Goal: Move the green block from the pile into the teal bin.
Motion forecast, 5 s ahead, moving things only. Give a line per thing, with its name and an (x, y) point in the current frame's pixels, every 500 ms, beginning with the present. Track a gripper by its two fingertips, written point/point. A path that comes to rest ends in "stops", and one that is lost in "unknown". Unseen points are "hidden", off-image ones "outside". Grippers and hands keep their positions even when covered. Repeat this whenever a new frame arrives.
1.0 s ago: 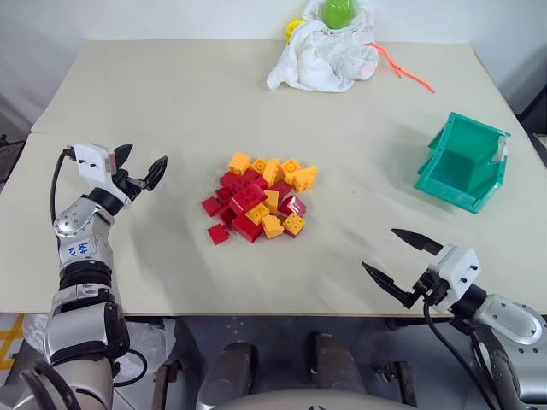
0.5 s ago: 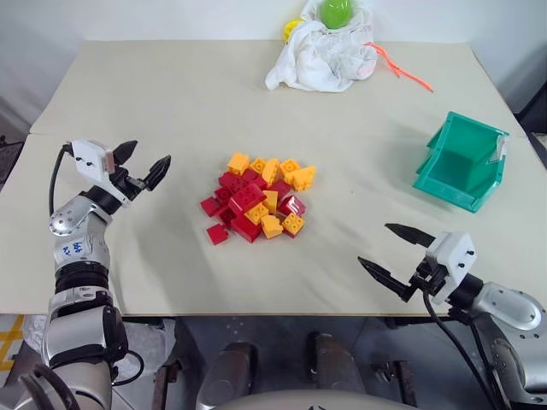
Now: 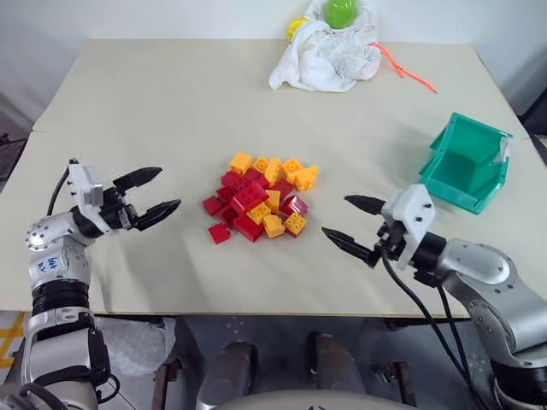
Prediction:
green block: hidden hidden hidden (247, 211) (247, 211) (250, 211) (247, 211) (244, 213) (232, 225) (313, 200) (393, 176)
large red block: (247, 227) (239, 227) (233, 229) (238, 225) (238, 225) (240, 225) (238, 225) (235, 228) (215, 243) (218, 242) (220, 241)
small red block: (218, 233) (211, 234) (203, 237) (209, 233) (209, 233) (211, 233) (209, 233) (206, 237) (198, 236) (201, 235) (203, 233)
square yellow block: (272, 226) (265, 225) hidden (279, 221) (298, 226) (301, 227) (298, 226) (296, 228) (295, 228) (298, 227) (302, 227)
left gripper: (162, 168)/(180, 200) (174, 202)/(180, 243) (173, 191)/(184, 231) (175, 189)/(187, 227) (182, 186)/(193, 225) (182, 197)/(190, 236) (185, 196)/(191, 236) (179, 196)/(188, 236) (175, 201)/(184, 241) (212, 189)/(221, 230) (250, 176)/(258, 219)
right gripper: (344, 197)/(321, 227) (242, 190)/(239, 193) (213, 207)/(210, 212) (241, 193)/(238, 197) (283, 186)/(280, 190) (390, 208)/(372, 247) (320, 167)/(301, 211) (260, 188)/(246, 209) (239, 218)/(228, 229) (318, 195)/(308, 206) (397, 172)/(387, 183)

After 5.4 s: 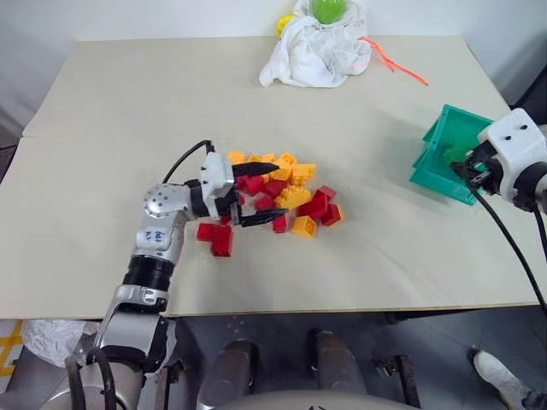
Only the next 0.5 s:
left gripper: (279, 167)/(288, 210) (268, 154)/(282, 190)
right gripper: (461, 154)/(450, 165) (466, 146)/(433, 175)

